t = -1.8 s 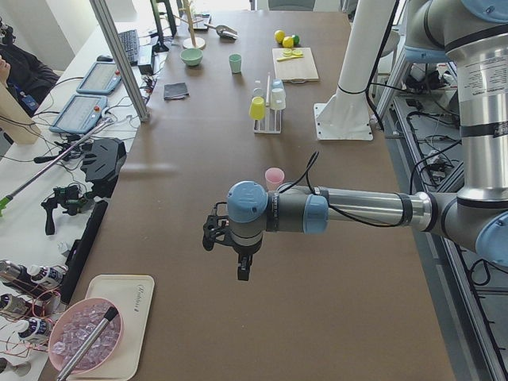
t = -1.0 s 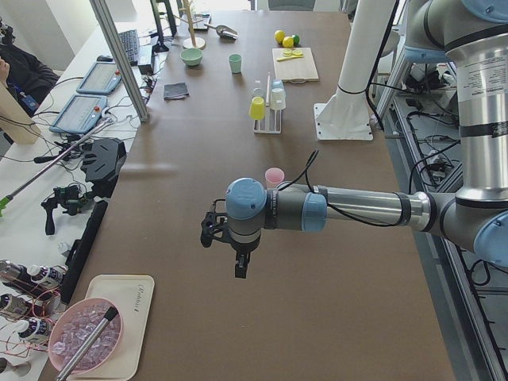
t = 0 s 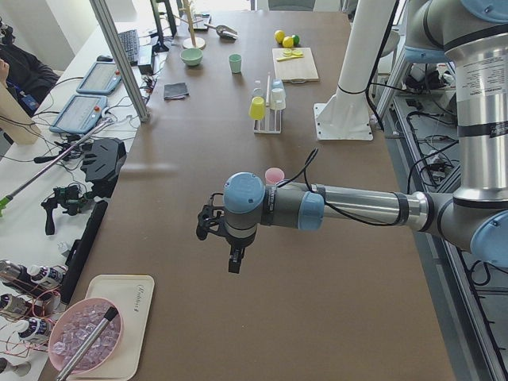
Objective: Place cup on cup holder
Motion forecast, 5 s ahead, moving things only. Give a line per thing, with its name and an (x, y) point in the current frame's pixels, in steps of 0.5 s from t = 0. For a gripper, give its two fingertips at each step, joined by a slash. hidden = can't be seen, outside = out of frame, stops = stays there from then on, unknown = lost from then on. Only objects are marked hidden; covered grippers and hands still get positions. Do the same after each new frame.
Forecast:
robot's left gripper: (235, 266)/(242, 238) (232, 257)/(241, 231) (228, 240)/(239, 216) (213, 210)/(229, 191) (207, 182)/(223, 167) (217, 165)/(233, 155) (231, 157)/(248, 148) (243, 152)/(259, 145) (249, 158)/(266, 151) (255, 162)/(272, 154) (256, 169)/(273, 161)
robot's right gripper: (249, 1)/outside (249, 1)/outside (249, 1)/outside (249, 1)/outside (248, 1)/outside (246, 2)/outside (240, 3)/outside (235, 6)/outside (234, 18)/(230, 11) (234, 26)/(228, 20) (235, 33)/(229, 26)

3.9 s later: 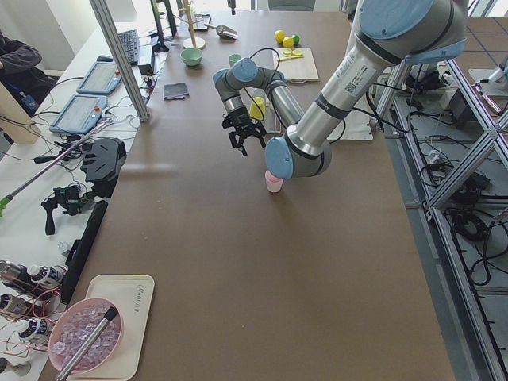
robot's left gripper: (247, 156)/(264, 149) (253, 161)/(270, 153) (256, 167)/(273, 160) (259, 175)/(276, 167) (264, 179)/(281, 171) (265, 184)/(283, 176) (266, 189)/(284, 181) (268, 193)/(286, 184) stops
robot's right gripper: (234, 14)/(231, 7) (234, 24)/(229, 18) (234, 31)/(228, 24) (236, 38)/(229, 30) (236, 45)/(229, 36) (237, 50)/(230, 41) (237, 54)/(229, 45) (232, 57)/(223, 49) (233, 58)/(223, 51) (235, 59)/(224, 52) (238, 60)/(227, 54)

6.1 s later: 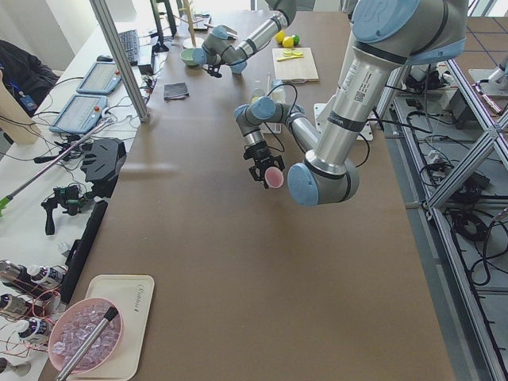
pink cup: (273, 177) (254, 165) (242, 155) (234, 145) (229, 136) (224, 131) (219, 125) (218, 118) (218, 110) (217, 106) hidden
robot's left gripper: (268, 189)/(281, 183) (247, 178)/(262, 173) (232, 166)/(248, 162) (223, 155)/(238, 152) (219, 145)/(235, 144) (213, 139)/(228, 139) (206, 129)/(221, 129) (204, 114)/(219, 115) (204, 111)/(219, 112) (212, 95)/(227, 96) (248, 76)/(263, 77)

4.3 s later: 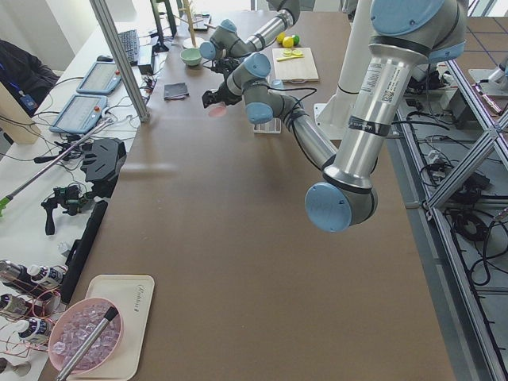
pink cup: (217, 106) hidden hidden hidden (292, 78) (291, 84) (291, 87) stops
green cup: (229, 71) (225, 66) (221, 62) (220, 60) (221, 59) (222, 55) (222, 53) (224, 54) (230, 57) (238, 61) (248, 65)
robot's left gripper: (206, 106)/(220, 107) (229, 82)/(244, 84) (268, 70)/(283, 71) (283, 71)/(298, 72) (283, 77)/(296, 81) (282, 80)/(294, 87) (283, 84)/(295, 90) stops
robot's right gripper: (239, 56)/(229, 53) (237, 57)/(227, 54) (231, 61)/(220, 59) (226, 63)/(215, 61) (229, 63)/(218, 61) (230, 58)/(219, 57) (227, 55)/(217, 53) (228, 57)/(218, 56) (235, 60)/(225, 60) (243, 62)/(231, 61) (257, 68)/(244, 67)

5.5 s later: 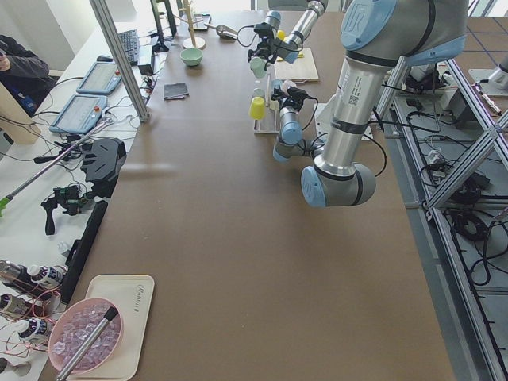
pink cup: (289, 89) (288, 90) (286, 91) (285, 93) (283, 95) (281, 98) (280, 100) hidden hidden hidden hidden
green cup: (258, 67) (258, 69) (257, 70) (256, 72) (256, 74) (256, 74) (256, 75) (257, 77) (257, 81) (258, 85) hidden
robot's left gripper: (279, 87)/(292, 91) (278, 89)/(291, 93) (277, 90)/(290, 94) (276, 91)/(289, 94) (275, 92)/(288, 95) (273, 92)/(290, 96) (273, 91)/(290, 96) (273, 88)/(290, 93) (267, 79)/(284, 84) (255, 80)/(273, 85) (239, 98)/(258, 102)
robot's right gripper: (264, 69)/(251, 68) (263, 71)/(251, 69) (263, 73)/(250, 71) (261, 75)/(249, 73) (261, 76)/(248, 74) (261, 77)/(249, 75) (262, 77)/(249, 76) (264, 76)/(248, 74) (264, 75)/(247, 73) (258, 64)/(241, 63) (250, 52)/(236, 52)

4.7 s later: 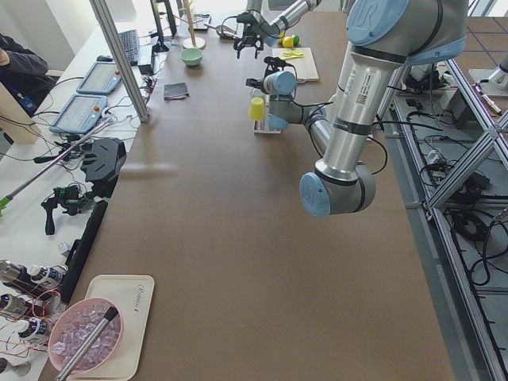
robot's left gripper: (250, 85)/(268, 90) (233, 107)/(252, 110) (218, 131)/(237, 134) (208, 156)/(228, 157) (215, 194)/(234, 184) (229, 240)/(243, 219) (239, 269)/(247, 241) (240, 273)/(247, 244) (239, 272)/(246, 244) stops
robot's right gripper: (254, 58)/(238, 58) (247, 50)/(234, 50) (238, 44)/(231, 41) (235, 28)/(234, 23) (247, 15)/(249, 8) (254, 4)/outside (256, 0)/outside outside (255, 0)/outside (256, 1)/outside (257, 3)/outside

